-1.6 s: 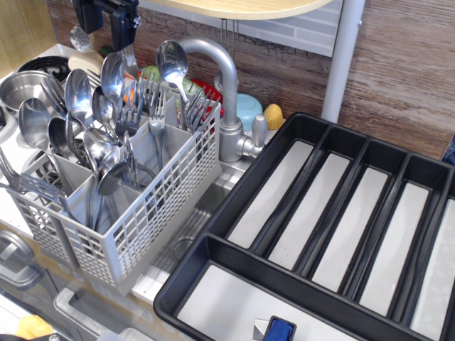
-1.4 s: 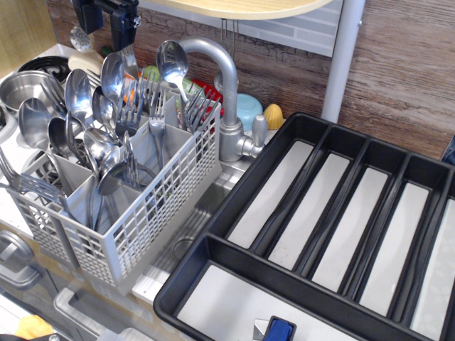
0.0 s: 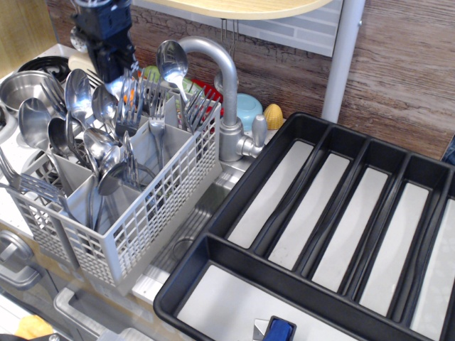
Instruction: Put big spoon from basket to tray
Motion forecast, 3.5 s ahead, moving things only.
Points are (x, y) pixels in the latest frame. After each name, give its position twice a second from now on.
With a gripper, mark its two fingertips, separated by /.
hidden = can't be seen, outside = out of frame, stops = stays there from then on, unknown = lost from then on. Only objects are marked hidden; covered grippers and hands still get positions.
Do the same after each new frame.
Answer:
big silver spoon: (117, 119) (113, 48) (159, 18) (227, 31) (277, 86) (283, 150) (296, 176) (308, 162)
black robot gripper: (107, 77)/(114, 82) (96, 14)/(104, 18) outside outside (255, 30)/(265, 26) (267, 96)/(277, 91) (285, 140)/(294, 137) (292, 120)/(303, 117)

